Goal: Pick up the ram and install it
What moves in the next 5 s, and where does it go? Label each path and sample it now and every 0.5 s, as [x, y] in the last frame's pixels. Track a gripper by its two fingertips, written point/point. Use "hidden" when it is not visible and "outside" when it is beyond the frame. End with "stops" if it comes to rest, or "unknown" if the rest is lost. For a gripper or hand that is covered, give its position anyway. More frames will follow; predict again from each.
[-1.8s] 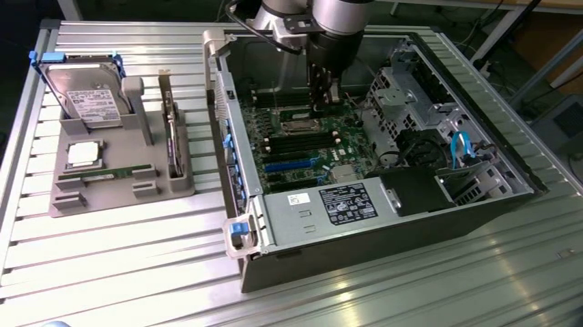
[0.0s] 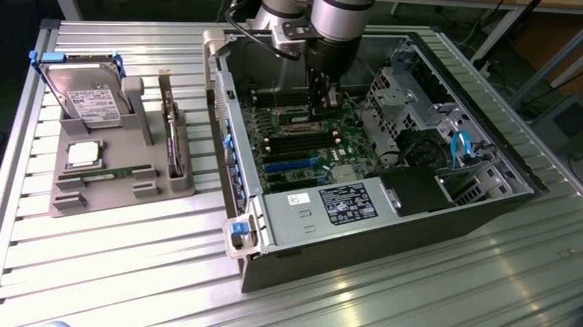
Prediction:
green RAM stick: [312, 116] [311, 118] [310, 119] [308, 120] [308, 121] [308, 121] [307, 123] [307, 125] [307, 127] stops
robot gripper: [315, 115]/[314, 112] [314, 117]/[313, 113] [313, 118]/[312, 114] [312, 119]/[311, 116] [312, 120]/[311, 116] [312, 120]/[311, 116] [311, 123]/[310, 119] [311, 124]/[310, 121] [311, 126]/[310, 122] stops

